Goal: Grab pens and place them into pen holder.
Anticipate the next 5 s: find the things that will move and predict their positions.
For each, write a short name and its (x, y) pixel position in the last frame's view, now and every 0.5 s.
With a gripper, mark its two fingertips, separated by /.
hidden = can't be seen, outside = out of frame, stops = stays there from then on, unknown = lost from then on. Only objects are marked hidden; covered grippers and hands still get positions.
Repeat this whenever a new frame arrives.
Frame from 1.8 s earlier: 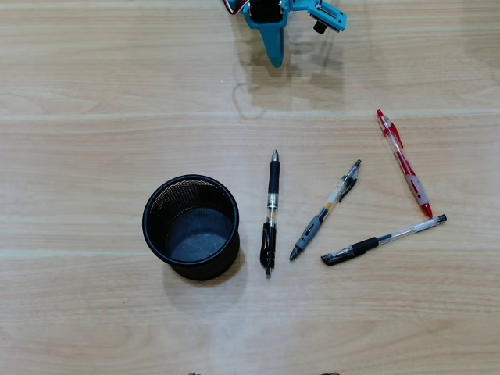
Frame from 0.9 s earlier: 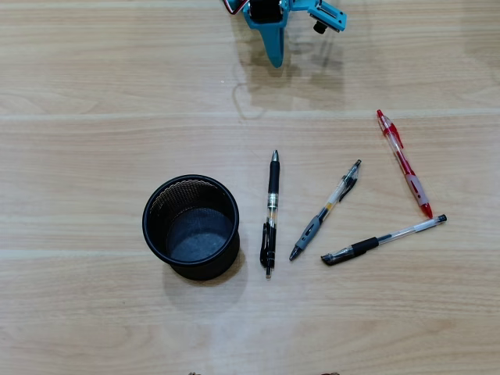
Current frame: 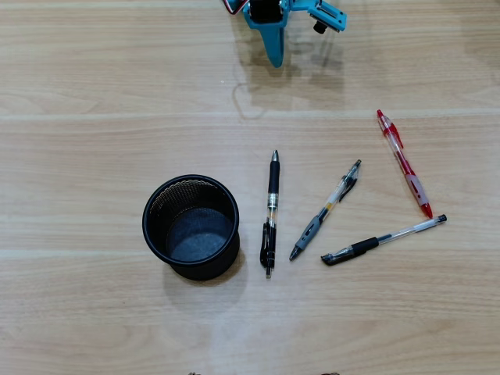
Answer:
black retractable pen: (271, 214) (271, 214) (271, 214) (271, 200) (256, 178) (217, 183) (193, 228) (194, 237) (185, 236) stops
red pen: (405, 163) (405, 163) (405, 163) (405, 163) (405, 163) (405, 163) (405, 163) (405, 163) (405, 163) (404, 163) (394, 160)
gripper: (279, 65)/(279, 65) (279, 65)/(278, 66) (302, 164)/(279, 173) (279, 194)/(266, 196) (279, 178)/(274, 178) (207, 203)/(200, 202) (187, 223)/(179, 222) (187, 206)/(184, 205) (320, 99)/(320, 99) (437, 138)/(420, 159) (408, 164)/(397, 174)

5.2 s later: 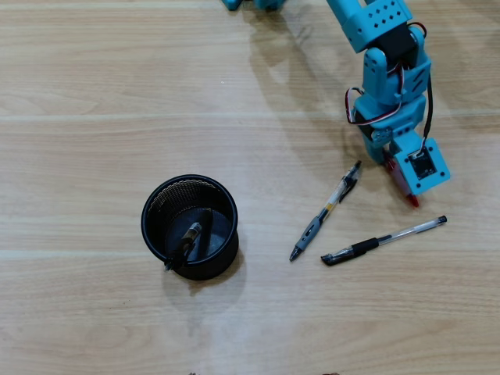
black retractable pen: (187, 237) (187, 237) (187, 237) (181, 232) (172, 224) stops
red pen: (387, 159) (286, 144) (206, 204) (184, 241) (181, 237) stops
grey-grip pen: (326, 210) (326, 210) (326, 210) (326, 210) (326, 210) (326, 210) (326, 210) (318, 197) (281, 162) (232, 163) (207, 216)
gripper: (393, 158)/(390, 160) (353, 149)/(347, 149) (187, 209)/(181, 208) (171, 255)/(162, 254) (242, 211)/(229, 210) (343, 139)/(315, 144) (344, 206)/(316, 207) (333, 221)/(319, 221) (320, 180)/(315, 180) (235, 186)/(228, 186) (211, 230)/(205, 230)

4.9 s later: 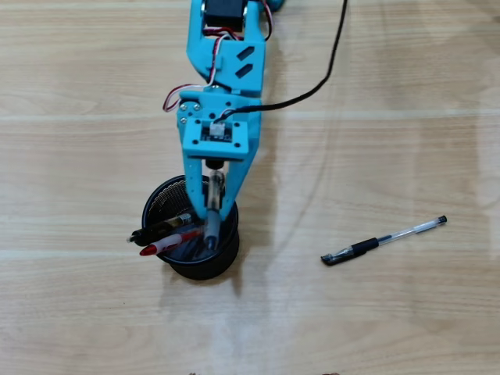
grey-grip pen: (213, 209) (182, 245) (187, 242) (202, 246) stops
clear capped pen with black grip: (384, 240) (384, 240) (384, 240) (384, 240) (384, 240) (384, 240) (377, 224) (366, 188) (357, 167) (264, 172) (171, 227)
gripper: (218, 221)/(211, 221) (183, 262)/(176, 261) (184, 268)/(174, 267) (288, 224)/(279, 225) (426, 208)/(427, 220) (406, 235)/(405, 247) (389, 218)/(387, 227) (367, 182)/(365, 185) (370, 173)/(368, 176) (259, 189)/(252, 188) (168, 236)/(162, 235)

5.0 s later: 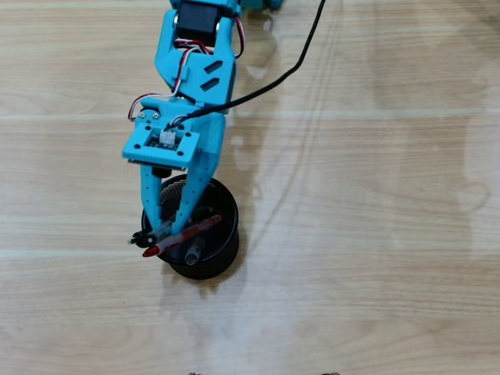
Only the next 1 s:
clear capped pen with black grip: (171, 227) (177, 230) (182, 233)
gripper: (168, 236)/(162, 235) (168, 220)/(156, 218) (236, 64)/(228, 66)

